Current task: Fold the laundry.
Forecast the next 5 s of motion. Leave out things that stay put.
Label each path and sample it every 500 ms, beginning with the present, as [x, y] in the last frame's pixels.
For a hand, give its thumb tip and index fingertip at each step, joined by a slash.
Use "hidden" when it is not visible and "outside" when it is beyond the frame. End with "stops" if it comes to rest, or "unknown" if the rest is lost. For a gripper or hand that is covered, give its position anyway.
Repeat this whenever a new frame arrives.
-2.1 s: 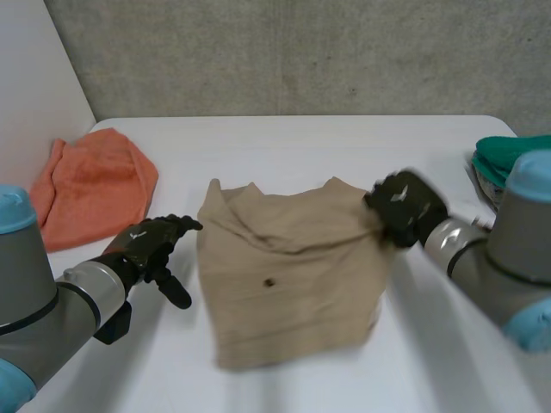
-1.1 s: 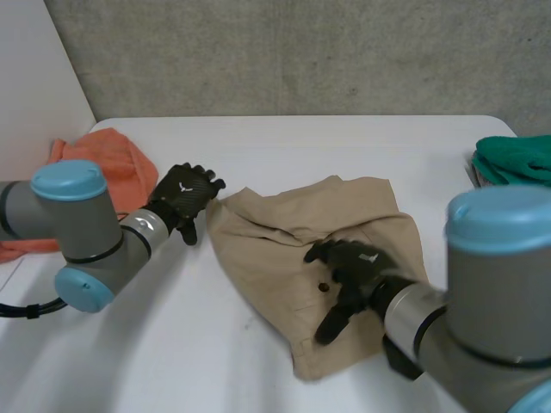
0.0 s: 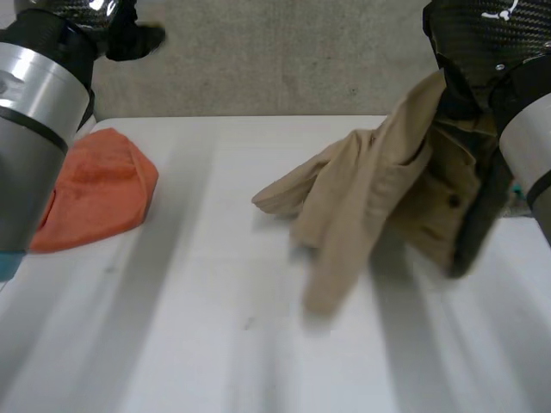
khaki shorts: [392, 189] [377, 251] [370, 251] [345, 190] [298, 120] [261, 186] [296, 243] [294, 249] [294, 246] [295, 250] [305, 273]
left robot hand: [162, 34]/[148, 22] [260, 293]/[274, 222] [327, 333]/[327, 260] outside outside outside [216, 115]/[223, 27] [212, 256]/[230, 173] [211, 356]/[231, 295] [202, 341]/[220, 294] [187, 350]/[216, 288]
right robot hand: [448, 112]/[439, 77] [403, 179]/[392, 155] [371, 183]/[359, 159] [425, 115]/[411, 94] [484, 22]/[466, 4] [440, 56]/[421, 21] [388, 147]/[372, 69] [414, 256]/[385, 187] [404, 307]/[379, 256] [408, 296]/[393, 272] [433, 311]/[408, 279]

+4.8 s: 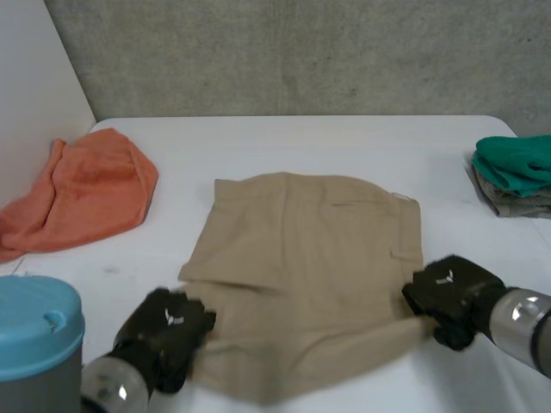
khaki shorts: [301, 281] [312, 256] [320, 238] [321, 238] [314, 232] [310, 229] [316, 230] [320, 235] [320, 245] [320, 252] [320, 252]
left robot hand: [179, 385]/[211, 324] [205, 276]/[227, 211] [222, 199]/[238, 131] [240, 225]/[260, 162] [235, 199]/[253, 134] [229, 204]/[247, 132] [229, 230]/[250, 154] [239, 230]/[260, 151] [254, 209]/[275, 124] [267, 195]/[293, 105] [275, 203]/[313, 108]
right robot hand: [437, 334]/[412, 308] [424, 262]/[399, 218] [415, 215]/[389, 159] [405, 219]/[373, 163] [402, 201]/[381, 145] [424, 222]/[406, 160] [441, 237]/[429, 196] [421, 228]/[411, 192] [375, 216]/[359, 152] [344, 218]/[322, 135] [350, 258]/[325, 177]

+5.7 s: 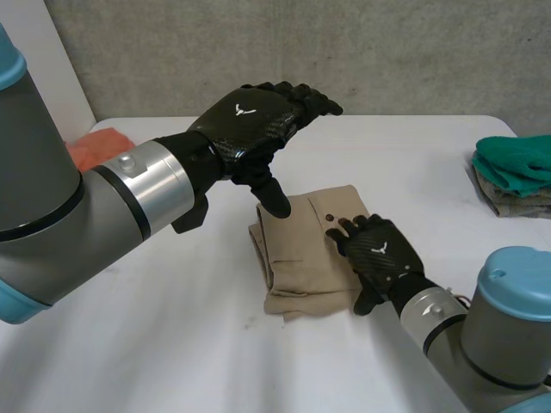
khaki shorts: [320, 252] [343, 205] [367, 157] [432, 122] [528, 121] [527, 153] stops
orange towel: [84, 194] [84, 194] [84, 194] [84, 194] [84, 194] [84, 194] [84, 194] [84, 194] [84, 194] [84, 194] [101, 200]
left robot hand: [285, 214]/[341, 112] [284, 216]/[338, 115] [282, 218]/[336, 118] [280, 219]/[332, 119] [278, 217]/[328, 117] [279, 218]/[328, 117] [193, 205]/[228, 119] [88, 194]/[104, 131] [127, 211]/[145, 162] [141, 210]/[152, 181] [162, 169]/[170, 151]
right robot hand: [359, 311]/[328, 233] [377, 236]/[355, 177] [395, 160]/[381, 120] [406, 115]/[397, 86] outside outside outside [377, 231]/[343, 150] [386, 275]/[348, 202] stops

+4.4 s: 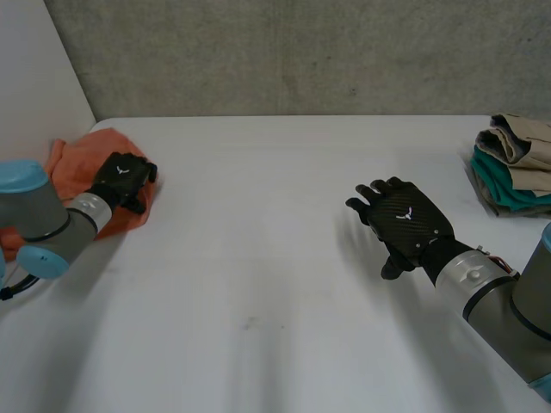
orange towel: [84, 194] [95, 198] [120, 208] [135, 214] [203, 235] [302, 267] [303, 267] [303, 267] [305, 267] [313, 260] [333, 256]
left robot hand: [142, 211]/[153, 179] [154, 182]/[163, 162] [177, 172]/[186, 146] [188, 211]/[205, 172] [242, 215]/[262, 162] [272, 235]/[296, 150] [217, 247]/[238, 169] [191, 298]/[205, 233] [194, 301]/[198, 257] [194, 245]/[197, 223] [203, 182]/[207, 149]
right robot hand: [385, 275]/[348, 203] [385, 277]/[348, 204] [387, 276]/[351, 204] [391, 275]/[355, 203] [405, 264]/[376, 190] [421, 253]/[398, 178] [409, 265]/[378, 193] [360, 268]/[311, 211] [351, 276]/[304, 224] [366, 262]/[327, 216] [395, 250]/[362, 207]

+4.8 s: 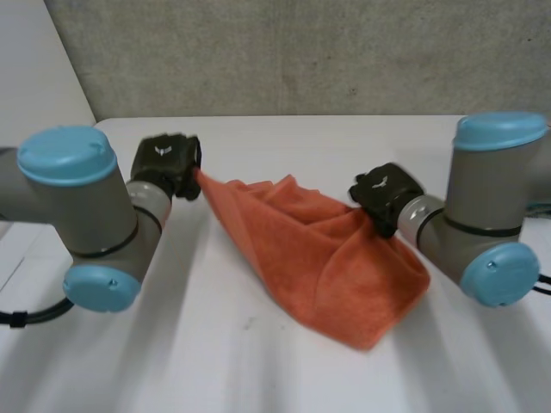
orange towel: [320, 251] [352, 264] [367, 271] [353, 264] [316, 244] [279, 223] [211, 155] [222, 162] [226, 170] [270, 194] [306, 214]
left robot hand: [195, 193]/[197, 169] [215, 166]/[222, 119] [285, 204]/[302, 152] [328, 235]/[351, 190] [273, 179]/[290, 138] [218, 123]/[228, 86] outside outside [170, 47]/[185, 15] [190, 118]/[198, 92] [205, 181]/[209, 154]
right robot hand: [384, 234]/[355, 198] [410, 274]/[372, 221] [444, 284]/[407, 216] [445, 271]/[415, 202] [390, 257]/[363, 206] [335, 244]/[310, 210] [388, 46]/[379, 28] [326, 143]/[314, 93] [245, 221]/[245, 151] [332, 209]/[318, 159] [401, 206]/[375, 172]

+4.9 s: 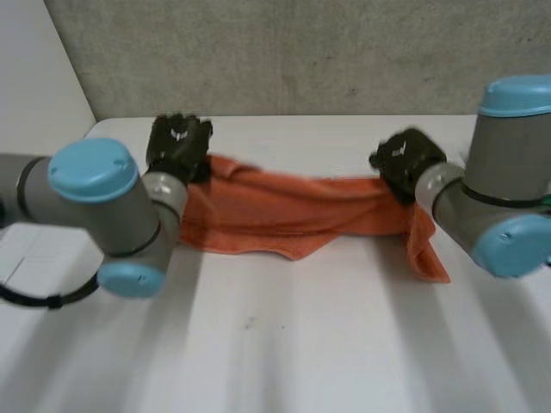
orange towel: [306, 213] [306, 218] [306, 223] [306, 225] [304, 224] [299, 222] [305, 223] [304, 222] [301, 221] [297, 221] [288, 217]
left robot hand: [206, 175]/[208, 152] [203, 204]/[212, 161] [201, 233]/[216, 169] [221, 265]/[255, 213] [218, 273]/[250, 244] [180, 242]/[193, 215] [149, 220]/[156, 194] [129, 205]/[133, 177] [124, 204]/[127, 176] [125, 206]/[127, 178] [126, 208]/[129, 181]
right robot hand: [401, 200]/[375, 165] [399, 234]/[373, 199] [396, 268]/[370, 232] [396, 285]/[368, 247] [398, 286]/[369, 248] [401, 275]/[374, 235] [430, 280]/[412, 218] [443, 269]/[420, 222] [437, 264]/[411, 223] [426, 253]/[402, 214] [418, 231]/[398, 200]

